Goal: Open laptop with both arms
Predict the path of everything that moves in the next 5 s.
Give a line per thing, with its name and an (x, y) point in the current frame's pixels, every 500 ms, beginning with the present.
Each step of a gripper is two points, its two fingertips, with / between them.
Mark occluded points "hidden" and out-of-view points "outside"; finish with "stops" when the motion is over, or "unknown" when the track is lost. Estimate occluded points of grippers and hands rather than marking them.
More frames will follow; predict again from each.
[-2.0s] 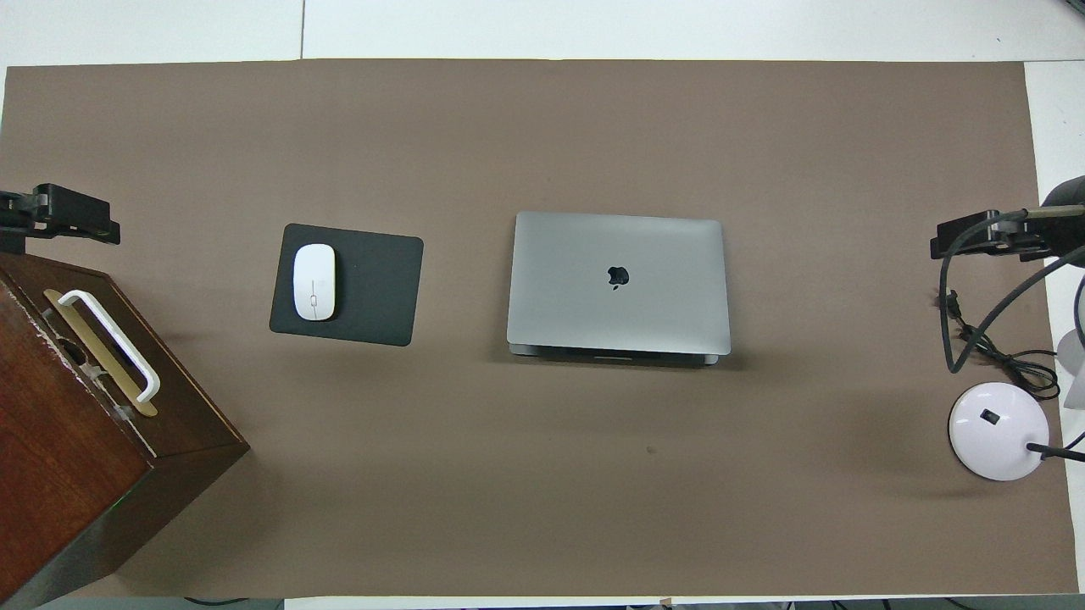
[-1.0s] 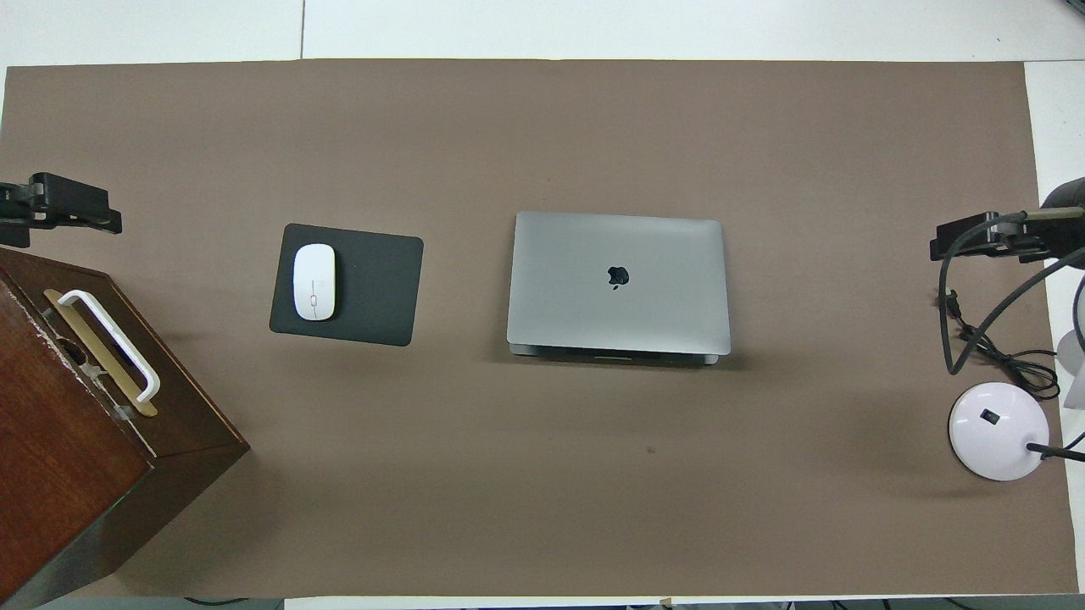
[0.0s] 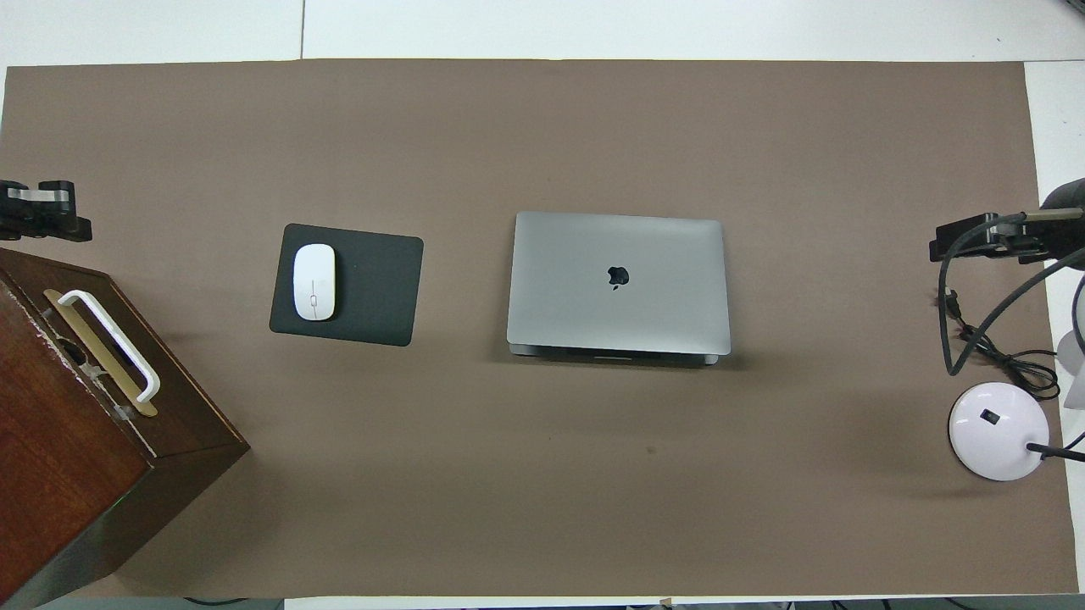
robot's left gripper: (78, 229)/(77, 230) (101, 221)/(101, 221) (223, 236)/(222, 236) (333, 277)/(333, 277) (407, 319)/(406, 319) (436, 340)/(435, 340) (451, 347)/(450, 347) (472, 347)/(471, 347) (501, 356)/(500, 356) stops
robot's right gripper: (1020, 252)/(936, 250) (1021, 252)/(937, 250) (1016, 236)/(933, 234) (900, 221)/(839, 217) (723, 278)/(679, 261) (666, 346)/(627, 316) (641, 385)/(606, 351) (644, 383)/(611, 347) (651, 377)/(617, 342) stops

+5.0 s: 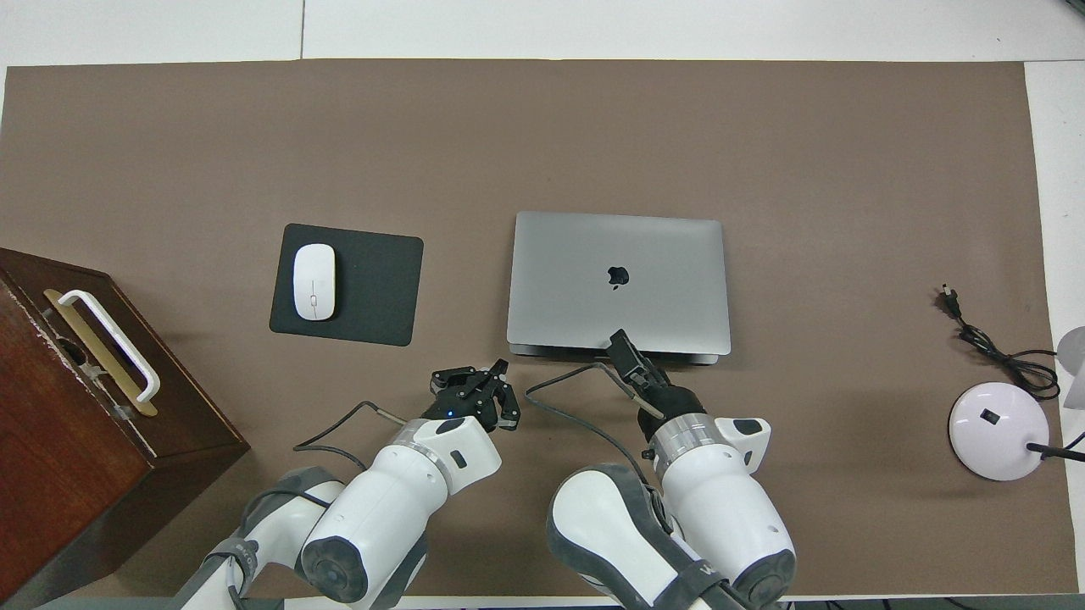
robot's left gripper: (504, 362)/(504, 361) (502, 352)/(501, 351) (508, 332)/(507, 332) (507, 321)/(506, 320) stops
robot's right gripper: (654, 369)/(618, 335) (654, 368)/(618, 334) (654, 365)/(618, 330) (656, 356)/(621, 321) (656, 356)/(621, 321) (654, 355)/(619, 319) (650, 353)/(615, 318) stops

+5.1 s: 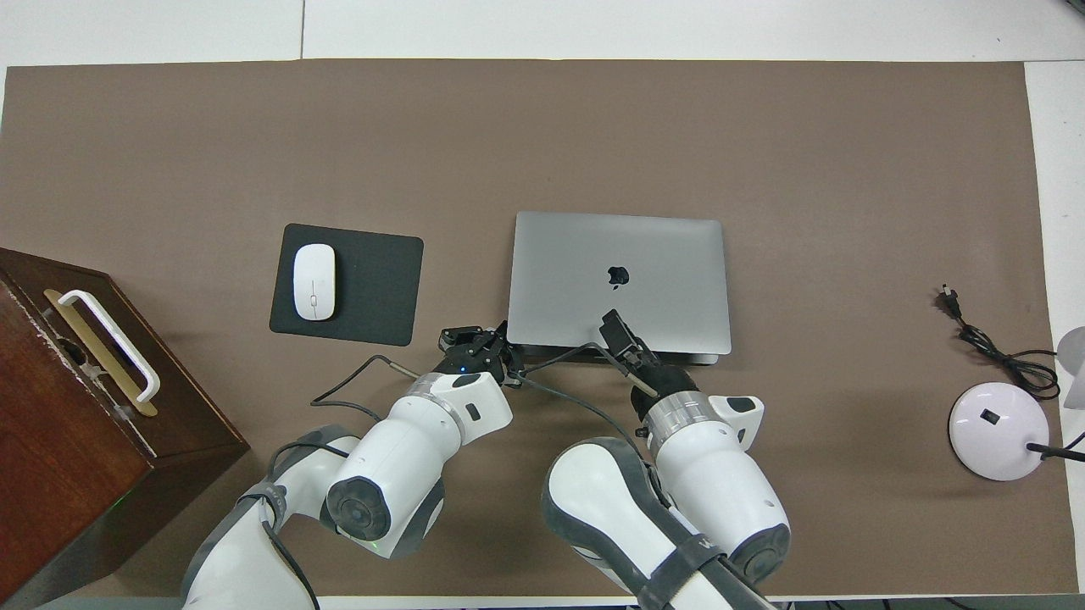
robot's right gripper: (646, 350)/(610, 315) (645, 350)/(610, 315) (646, 350)/(610, 315) (643, 347)/(608, 312) (639, 342)/(604, 307) (635, 337)/(600, 302) (637, 307)/(602, 272) (642, 284)/(605, 250) (638, 286)/(601, 251) (630, 286)/(595, 252) (616, 290)/(581, 257)

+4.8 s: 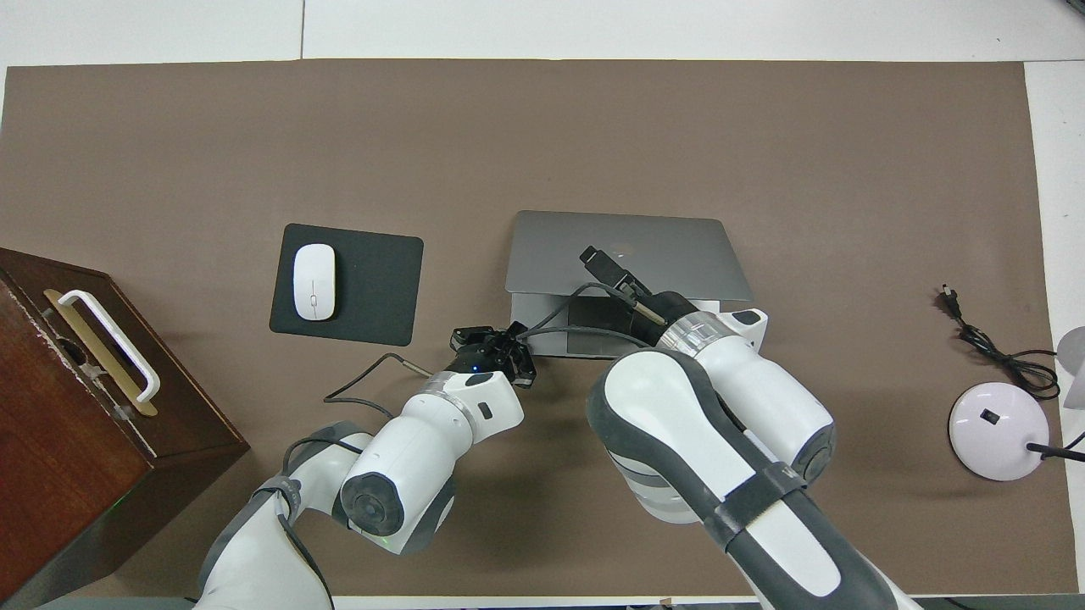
robot's right gripper: (623, 287)/(587, 254) (601, 294)/(566, 263) (593, 291)/(557, 262) (588, 303)/(547, 279) (593, 306)/(548, 281) (604, 301)/(558, 278) (645, 277)/(596, 251) (672, 262)/(622, 236) (691, 250)/(636, 227) (703, 240)/(646, 220) (725, 223)/(666, 205)

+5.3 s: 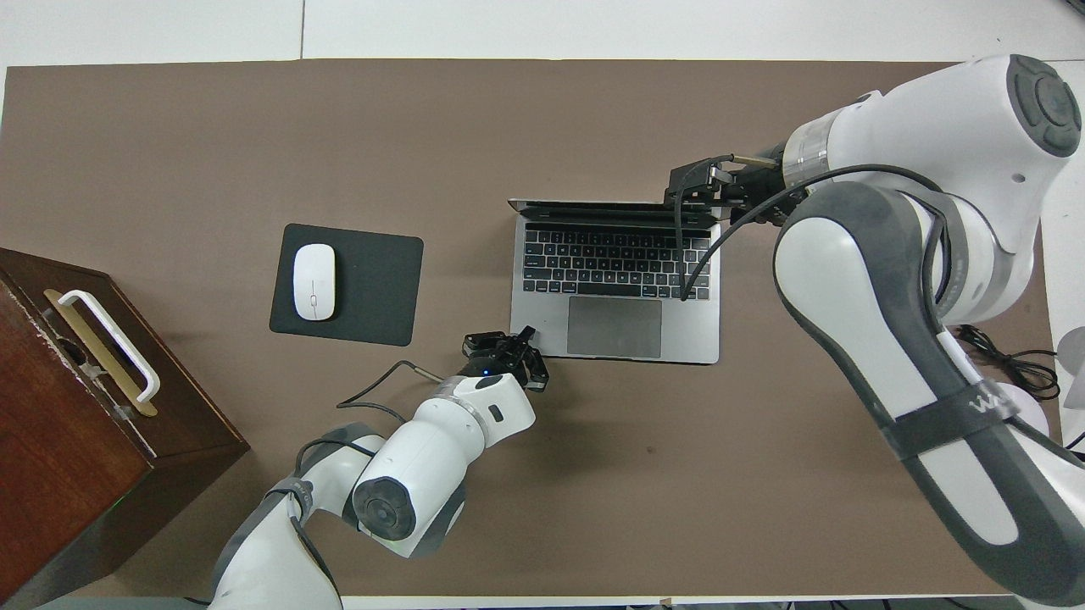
robot's left gripper: (531, 328)/(531, 328) (531, 328)/(531, 328) (531, 328)/(531, 328) (532, 327)/(531, 327) (537, 323)/(537, 323) (541, 329)/(541, 329) (521, 324)/(520, 324) (468, 320)/(468, 320) (329, 284)/(328, 284) (187, 293)/(186, 293) (144, 291)/(76, 292)
robot's right gripper: (730, 214)/(669, 197) (752, 200)/(690, 183) (752, 195)/(691, 178) (760, 184)/(699, 166) (802, 186)/(740, 168) (1001, 204)/(928, 206) outside/(1028, 220) (1067, 224)/(987, 227) (1015, 215)/(933, 219) (1023, 218)/(941, 219) (1023, 228)/(941, 230)

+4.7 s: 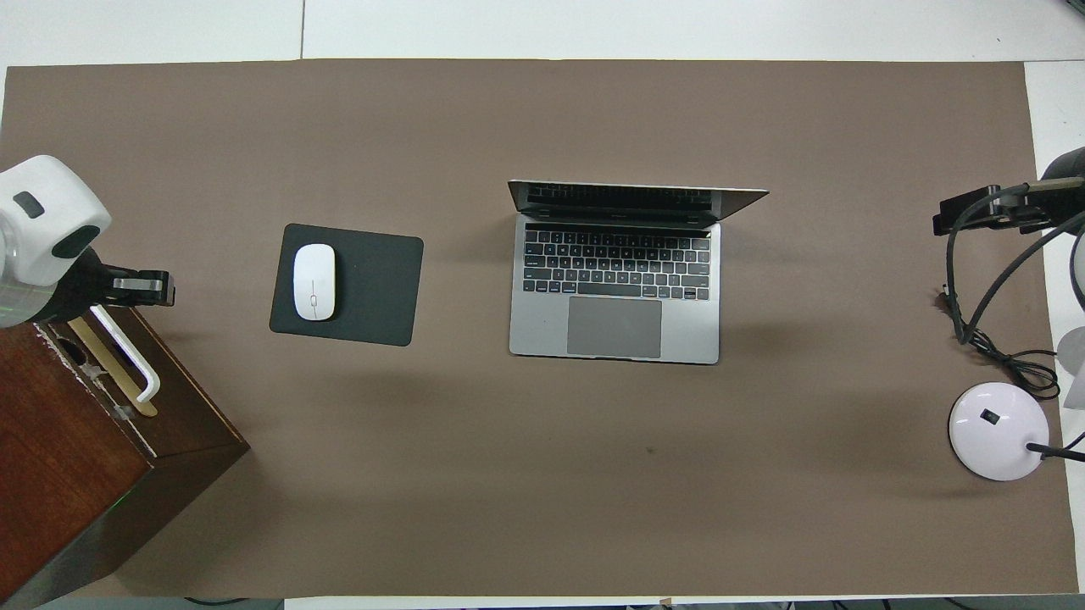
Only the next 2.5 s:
robot's left gripper: (166, 294)/(139, 294) (121, 284)/(29, 288) (42, 250)/outside (65, 261)/outside (93, 263)/outside (97, 262)/(2, 269)
robot's right gripper: (1021, 222)/(940, 224) (1029, 226)/(946, 228) (1041, 223)/(956, 225) stops

